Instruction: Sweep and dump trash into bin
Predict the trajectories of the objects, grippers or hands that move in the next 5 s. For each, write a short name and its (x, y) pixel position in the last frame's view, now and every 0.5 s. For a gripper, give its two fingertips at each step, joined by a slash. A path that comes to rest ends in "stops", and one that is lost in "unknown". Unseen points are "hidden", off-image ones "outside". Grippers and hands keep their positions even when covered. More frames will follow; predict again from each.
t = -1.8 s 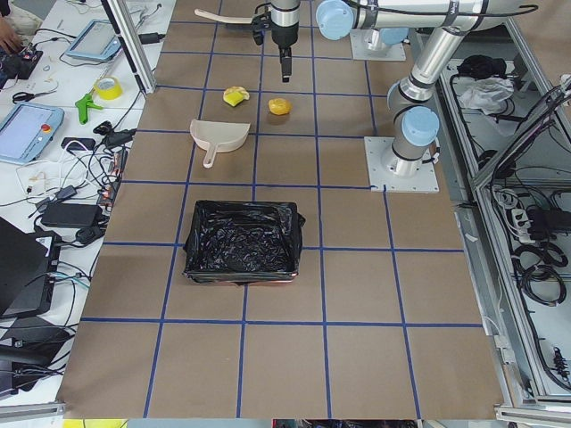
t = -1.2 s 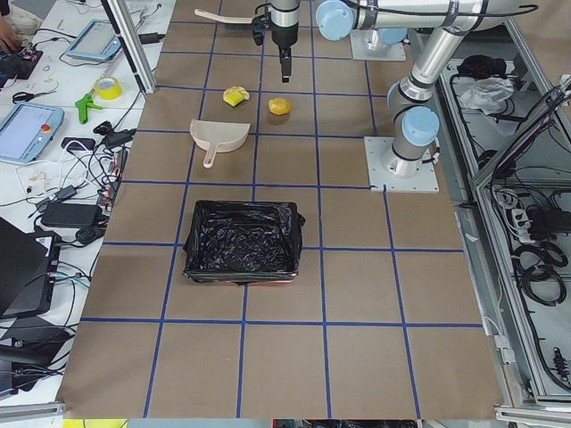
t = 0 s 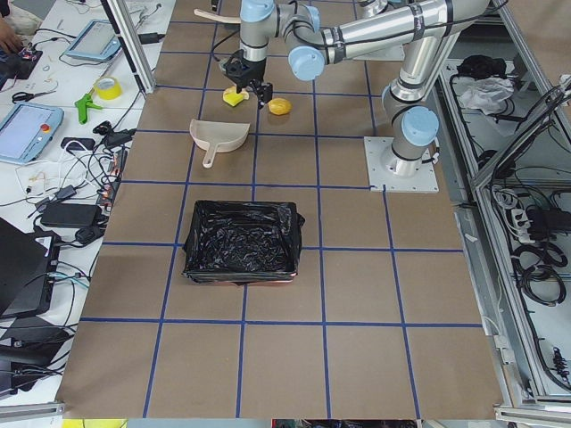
beige hand brush: (227, 20) (227, 20) (227, 20) (227, 21) (225, 27) (223, 33) (223, 47) (225, 61) (227, 73) (228, 84) (227, 94)
robot's left gripper: (260, 108)/(240, 93) (260, 124)/(238, 118) (241, 136)/(218, 131) (230, 152)/(207, 148) (224, 157)/(200, 152) (220, 157)/(204, 154) (215, 155)/(207, 153) (215, 151)/(207, 149) stops
robot's right gripper: (214, 11)/(218, 0) (210, 19)/(213, 9) (207, 20)/(211, 11) (207, 21)/(208, 17) (206, 19)/(207, 17) (200, 28)/(202, 25) (201, 45)/(203, 42) (204, 57)/(206, 54) (207, 69)/(209, 66) (204, 78)/(207, 75) (201, 88)/(205, 85)

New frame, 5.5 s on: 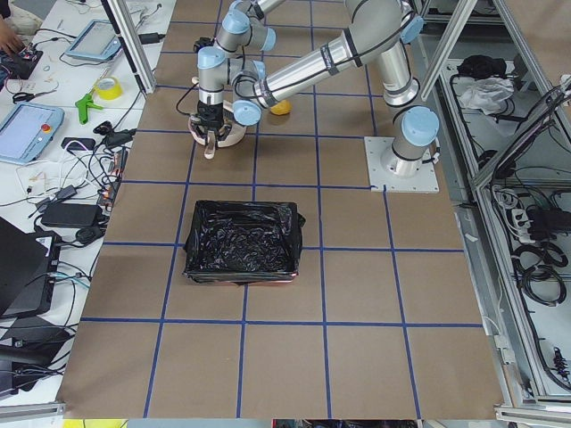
beige dustpan: (217, 133) (216, 130) (216, 127) (219, 126) (229, 131) (246, 138) (257, 137) (255, 135) (255, 134) (257, 134) (260, 134)
beige hand brush: (227, 104) (239, 87) (251, 70) (264, 63) (274, 67) (279, 73) (284, 78) (284, 83) (279, 88) (270, 94) (261, 98)
yellow-green sponge: hidden hidden (220, 114) (223, 115) (233, 119) (248, 126) (259, 126) (256, 128) (255, 131) (257, 133) (258, 135)
orange potato-shaped lump: (279, 106) (279, 106) (279, 106) (279, 106) (279, 106) hidden (279, 106) (279, 106) (276, 111) (271, 120) (267, 128)
robot's left gripper: (216, 149)/(207, 148) (216, 149)/(207, 148) (216, 147)/(207, 146) (217, 141)/(208, 140) (226, 153)/(218, 152) (243, 158)/(234, 157) (257, 156)/(249, 155) (252, 152)/(243, 150) (257, 151)/(249, 149) stops
robot's right gripper: (203, 94)/(207, 93) (208, 83)/(211, 80) (226, 61)/(229, 58) (249, 57)/(253, 53) (255, 60)/(258, 57) (259, 64)/(262, 61) (260, 66)/(263, 63) (261, 72)/(264, 69) (258, 76)/(262, 73) (249, 83)/(253, 80) (239, 87)/(243, 85)

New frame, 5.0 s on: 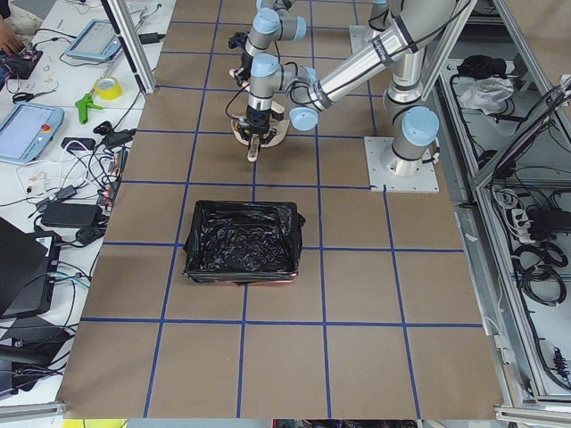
beige dustpan: (260, 134) (259, 133) (259, 132) (256, 124) (256, 127) (258, 146) (260, 166) (263, 202) (266, 239) (256, 250) (242, 253)
beige hand brush: (261, 98) (262, 100) (263, 99) (258, 66) (252, 41) (245, 27) (239, 13) (235, 16) (232, 19) stops
yellow-green sponge: (258, 135) (257, 135) (257, 134) (254, 126) (252, 121) hidden hidden hidden (257, 239) (248, 239) (237, 240)
pale curved food piece: hidden hidden hidden hidden hidden hidden hidden hidden (262, 244) (253, 241) (242, 236)
orange potato-shaped lump: (267, 128) (266, 128) (266, 128) (265, 121) (265, 126) (267, 146) (268, 166) (270, 203) (271, 241) (270, 244) (269, 235)
robot's left gripper: (258, 151)/(250, 150) (258, 151)/(249, 150) (257, 151)/(249, 149) (258, 149)/(249, 148) (253, 134)/(244, 134) (240, 146)/(230, 144) (248, 193)/(238, 190) (258, 238)/(247, 234) (242, 270)/(231, 264) (225, 279)/(215, 272) (206, 271)/(197, 264)
robot's right gripper: (239, 86)/(243, 84) (239, 97)/(244, 95) (240, 90)/(243, 87) (235, 62)/(238, 59) (232, 33)/(234, 28) (224, 17)/(226, 14) (217, 14)/(218, 11) (209, 17)/(210, 13) (210, 20)/(211, 17) stops

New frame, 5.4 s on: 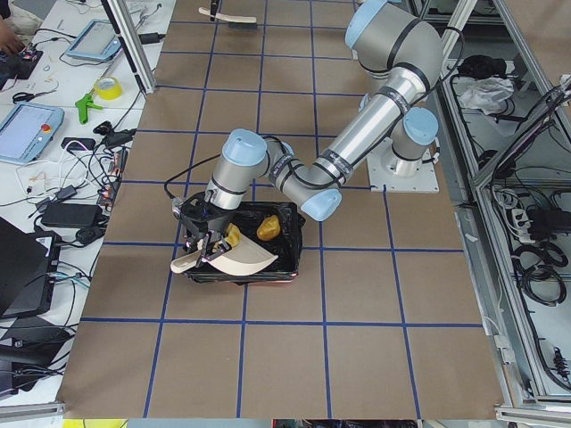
beige dustpan: (232, 254) (221, 249) (211, 242) (218, 216) (224, 191) (227, 163) (225, 137) (224, 133) (223, 133) stops
yellow-green sponge: (228, 241) (232, 230) (236, 219) stops
pale curved food piece: (233, 233) (239, 233) (245, 233) stops
robot's left gripper: (198, 266)/(190, 258) (187, 254)/(179, 245) (172, 237)/(166, 228) (173, 223)/(167, 214) (192, 191)/(183, 185) (208, 179)/(198, 174) (213, 154)/(204, 151) (216, 151)/(207, 148) (215, 156)/(207, 154) stops
robot's right gripper: (212, 21)/(213, 13) (211, 10)/outside outside outside outside outside stops

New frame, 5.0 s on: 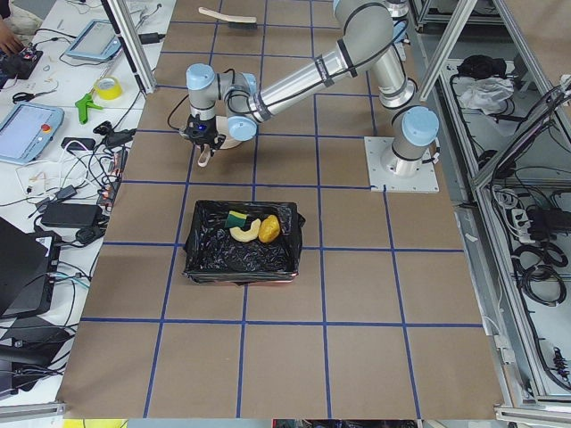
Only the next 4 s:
robot's left gripper: (212, 155)/(204, 153) (213, 156)/(205, 154) (215, 155)/(200, 152) (220, 140)/(199, 132) (226, 122)/(210, 108) (236, 111)/(230, 94) (248, 97)/(246, 80) (261, 85)/(259, 68) (262, 79)/(262, 61)

